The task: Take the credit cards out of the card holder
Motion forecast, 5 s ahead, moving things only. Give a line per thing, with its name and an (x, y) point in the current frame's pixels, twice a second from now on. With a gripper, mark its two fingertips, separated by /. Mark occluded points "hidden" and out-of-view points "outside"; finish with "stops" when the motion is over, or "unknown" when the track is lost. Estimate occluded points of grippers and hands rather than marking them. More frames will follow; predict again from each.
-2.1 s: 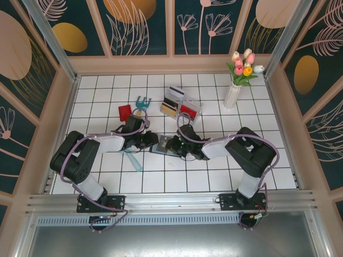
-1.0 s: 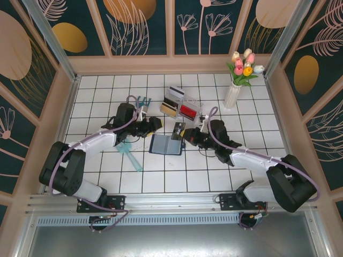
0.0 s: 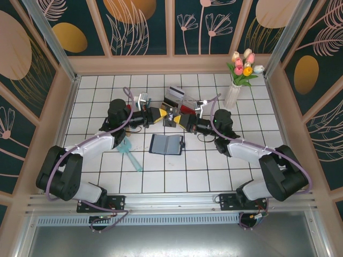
black credit card with lettering: (171, 117) (171, 113) (171, 109) (171, 104) (167, 101) (170, 102) stops
robot's left gripper: (166, 114)/(166, 113) (163, 110)/(163, 109) (161, 111)/(161, 111) (141, 120)/(151, 111) (125, 116)/(139, 108) (124, 120)/(138, 113) (125, 121)/(139, 114) (126, 122)/(141, 114) stops
robot's right gripper: (175, 119)/(175, 120) (170, 116)/(171, 117) (171, 116)/(171, 116) (175, 109)/(175, 109) (170, 101)/(170, 101) (174, 101)/(174, 101) (176, 101)/(176, 100) (175, 103)/(175, 103) (175, 103)/(175, 102) (175, 102)/(176, 100) (174, 102)/(178, 98)

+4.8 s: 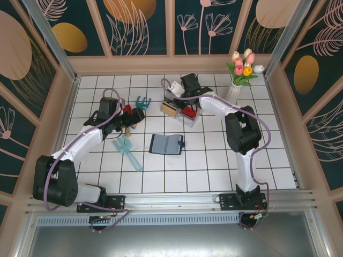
robot's left gripper: (128, 123)/(142, 115) (129, 124)/(143, 117) (140, 132)/(153, 127) (147, 137)/(156, 134) (152, 143)/(156, 141) (153, 144)/(156, 142) (153, 143)/(155, 142) (154, 146)/(158, 144) (158, 145)/(161, 143) (159, 145)/(161, 143) (161, 149)/(166, 147)
robot's right gripper: (175, 102)/(176, 100) (173, 90)/(182, 85) (173, 120)/(184, 120) (168, 141)/(175, 143) (170, 142)/(176, 145) (169, 143)/(176, 146) (168, 143)/(174, 146) (167, 143)/(173, 146) (167, 142)/(173, 145) (167, 142)/(173, 145) (171, 137)/(177, 140)

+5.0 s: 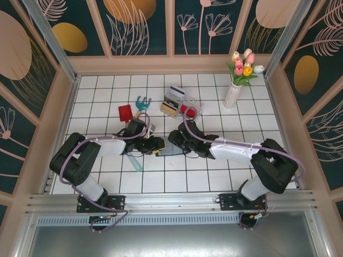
robot's left gripper: (161, 149)/(166, 147) (162, 147)/(167, 144) (160, 147)/(165, 144) (162, 147)/(167, 144) (165, 146)/(169, 144) (166, 144)/(167, 144) (174, 144)/(178, 142) (178, 146)/(183, 143) (175, 143)/(176, 142) (159, 145)/(166, 143) (160, 147)/(164, 145)
robot's right gripper: (171, 137)/(177, 140) (176, 135)/(182, 139) (174, 143)/(178, 145) (172, 145)/(176, 147) (173, 146)/(175, 147) (175, 143)/(178, 144) (183, 135)/(186, 137) (188, 136)/(191, 138) (182, 141)/(183, 141) (180, 146)/(181, 146) (180, 146)/(181, 146)

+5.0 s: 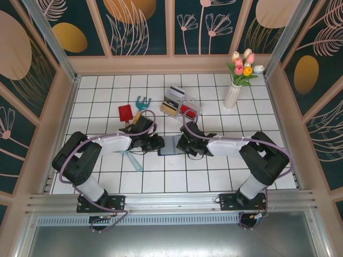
robot's left gripper: (160, 147)/(164, 145) (161, 145)/(164, 144) (161, 145)/(166, 144) (162, 146)/(165, 145) (163, 145)/(164, 145) (165, 144)/(168, 143) (163, 143)/(166, 142) (167, 142)/(170, 141) (174, 144)/(177, 143) (176, 143)/(182, 140) (175, 141)/(177, 141)
robot's right gripper: (180, 146)/(181, 146) (180, 146)/(181, 146) (180, 146)/(181, 147) (179, 146)/(180, 146) (179, 146)/(180, 146) (178, 146)/(179, 146) (178, 146)/(179, 146) (178, 145)/(180, 146) (184, 138)/(186, 140) (190, 137)/(192, 139) (186, 142)/(187, 143)

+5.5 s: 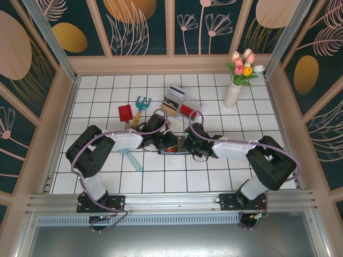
black credit card: (182, 144) (182, 144) (182, 144) (180, 144) (178, 144) (171, 142) (163, 132) (173, 113) (175, 110) (175, 110) (178, 116)
robot's left gripper: (175, 145)/(178, 144) (172, 146)/(176, 144) (173, 146)/(177, 145) (173, 146)/(175, 145) (173, 145)/(173, 144) (169, 143)/(169, 143) (161, 133)/(161, 133) (168, 115)/(168, 115) (170, 112)/(170, 112) (171, 112)/(171, 112) (165, 121)/(168, 118)
robot's right gripper: (186, 146)/(187, 147) (186, 146)/(187, 147) (185, 146)/(186, 147) (185, 146)/(186, 147) (185, 147)/(186, 147) (186, 146)/(187, 147) (184, 129)/(190, 132) (182, 116)/(187, 122) (182, 114)/(182, 116) (182, 113)/(182, 114) (184, 118)/(184, 118)

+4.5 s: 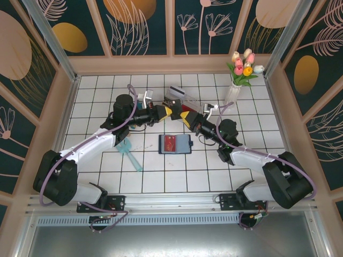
black credit card: (175, 110) (178, 116) (179, 111) (179, 99) (177, 96) (175, 101) stops
robot's left gripper: (171, 112)/(171, 112) (165, 121)/(167, 118) (146, 129)/(156, 122) (135, 128)/(149, 120) (126, 126)/(138, 115) (129, 124)/(141, 114) stops
robot's right gripper: (182, 113)/(182, 114) (184, 118)/(184, 118) (188, 119)/(188, 119) (183, 100)/(184, 100) (181, 96)/(181, 96) (177, 103)/(177, 103) (176, 100)/(176, 100) (177, 101)/(177, 101) (178, 102)/(178, 102) (176, 101)/(177, 100) (177, 95)/(181, 92)

